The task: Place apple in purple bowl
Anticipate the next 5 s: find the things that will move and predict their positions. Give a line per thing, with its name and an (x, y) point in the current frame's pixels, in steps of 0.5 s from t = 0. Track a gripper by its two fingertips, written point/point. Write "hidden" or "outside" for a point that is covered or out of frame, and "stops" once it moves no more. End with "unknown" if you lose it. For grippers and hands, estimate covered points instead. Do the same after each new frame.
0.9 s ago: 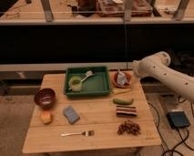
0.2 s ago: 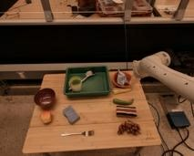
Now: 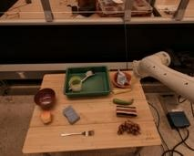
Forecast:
robot's right gripper: (130, 81)/(133, 62) (130, 81)/(133, 62) (130, 81)/(133, 62) (126, 85)/(127, 66) (110, 95)/(107, 75) (91, 111)/(84, 90) (81, 121)/(73, 99) (77, 125)/(70, 102) (57, 128)/(51, 103) (48, 131)/(45, 108) (48, 132)/(48, 111)

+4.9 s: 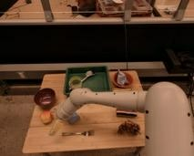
red-yellow apple: (46, 117) (46, 117) (45, 118) (45, 119) (45, 118) (52, 110) (58, 101) (57, 90) (49, 90) (45, 91) (45, 92)
robot's right gripper: (49, 132)/(49, 111) (46, 131)/(47, 111) (42, 129)/(45, 109) (39, 129)/(43, 110) (40, 124)/(42, 116) (55, 118)/(55, 115) (62, 104)/(62, 101) (55, 90)/(55, 86) (43, 87)/(42, 84) (44, 90)/(42, 87) (46, 97)/(40, 84)

